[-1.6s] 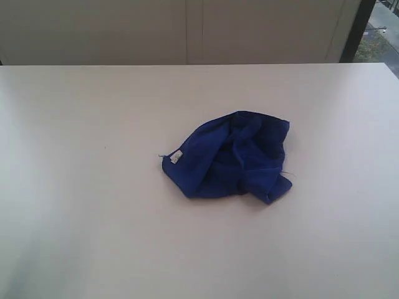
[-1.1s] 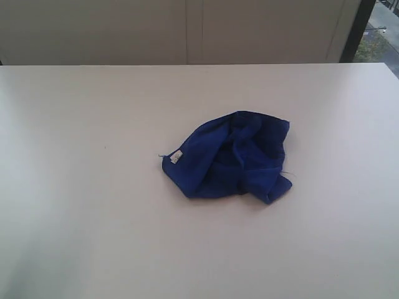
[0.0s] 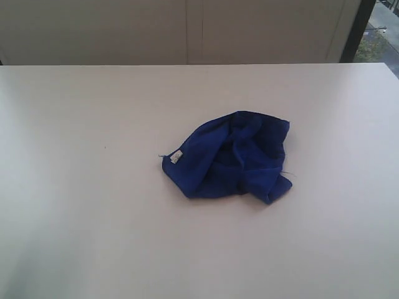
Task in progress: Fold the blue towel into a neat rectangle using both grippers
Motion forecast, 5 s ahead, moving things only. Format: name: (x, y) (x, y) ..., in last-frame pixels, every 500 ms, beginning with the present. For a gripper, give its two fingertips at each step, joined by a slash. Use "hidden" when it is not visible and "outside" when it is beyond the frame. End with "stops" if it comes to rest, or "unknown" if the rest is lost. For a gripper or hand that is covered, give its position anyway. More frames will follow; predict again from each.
robot's right gripper: outside (384, 98)/(384, 98) (264, 102)/(264, 102) (252, 106)/(272, 110) (250, 118)/(270, 125) (253, 123)/(273, 130) (267, 135)/(288, 140) (252, 116)/(272, 126) (250, 125)/(269, 134) (256, 159)/(277, 161) (255, 129)/(276, 137)

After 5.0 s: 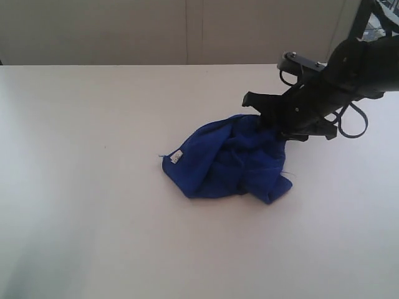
blue towel: (231, 159) (231, 159) (232, 159) (238, 157) (248, 160) (275, 188) stops
robot's right gripper: (255, 129)/(276, 137) (251, 131)/(270, 143) (258, 136)/(263, 140) (262, 121)/(264, 122) (286, 97)/(287, 97) (307, 149)/(308, 149) (307, 149)/(307, 149) (306, 148)/(307, 148) (306, 147)/(307, 147) (304, 146)/(305, 146) (302, 146)/(303, 146)

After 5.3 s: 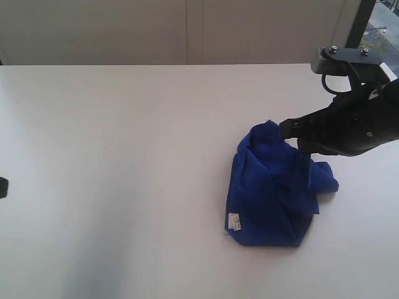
blue towel: (275, 189) (275, 189) (275, 189) (275, 189) (275, 189) (276, 189) (276, 188) (277, 186) (251, 192) (189, 207) (197, 210)
robot's left gripper: outside (128, 215)/(130, 214) (206, 215)/(208, 214) (220, 226)/(238, 221) (214, 238)/(239, 228) (220, 236)/(245, 226) (231, 238)/(238, 235) (234, 231)/(236, 230) (163, 182)/(165, 183) (10, 131)/(13, 132) outside
robot's right gripper: (301, 145)/(302, 145) (298, 144)/(299, 144) (298, 144)/(299, 144) (298, 143)/(299, 143) (298, 143)/(299, 143) (296, 143)/(297, 143) (296, 143)/(296, 143) (298, 141)/(299, 141) (333, 120)/(334, 119) (390, 117)/(391, 117) outside

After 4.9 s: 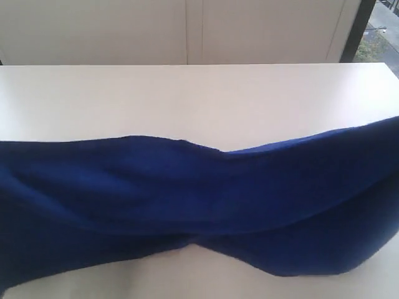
blue towel: (196, 199) (199, 254) (193, 230) (195, 216) (196, 201) (195, 190) stops
robot's left gripper: outside outside outside (18, 138)/(20, 139) (42, 120)/(44, 120) (46, 119)/(48, 120) (40, 117)/(48, 119) (23, 115)/(51, 123) outside/(2, 123) (23, 170)/(26, 170) (27, 192)/(30, 192)
robot's right gripper: outside outside (389, 111)/(390, 111) (341, 119)/(342, 119) (343, 114)/(344, 114) (335, 115)/(336, 114) (332, 114)/(341, 111) (358, 114)/(388, 105) (374, 112)/(378, 112) (378, 176)/(378, 176) (374, 211)/(375, 211)

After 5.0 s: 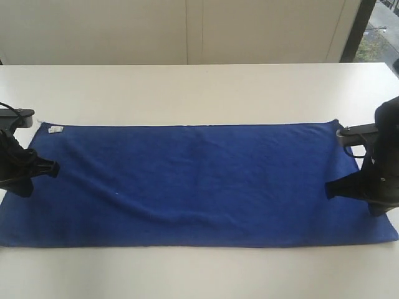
robot's left gripper: (27, 192)/(30, 192) (28, 191)/(30, 191) (27, 191)/(30, 191) (16, 163)/(19, 163) outside outside outside outside stops
robot's right gripper: (374, 211)/(375, 211) (385, 225)/(386, 225) (394, 231)/(394, 231) (390, 197)/(390, 197) (395, 160)/(395, 160) outside (384, 155)/(384, 155) (377, 144)/(377, 144) (378, 144)/(378, 144) (375, 148)/(375, 148) (361, 149)/(361, 149)

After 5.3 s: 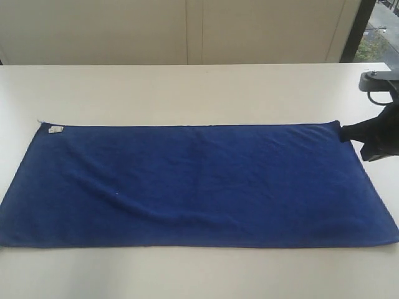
blue towel: (196, 188) (202, 187) (212, 187) (220, 186) (224, 182) (223, 178) (185, 180) (170, 184) (164, 181) (155, 181) (156, 186)
robot's right gripper: (365, 156)/(366, 156) (352, 170)/(373, 169) (358, 176)/(360, 176) (394, 175)/(395, 175) outside (336, 78)/(337, 78) (205, 77)/(206, 77) (110, 123)/(111, 123) (103, 129)/(104, 128) (87, 136)/(88, 135) (65, 164)/(90, 153)

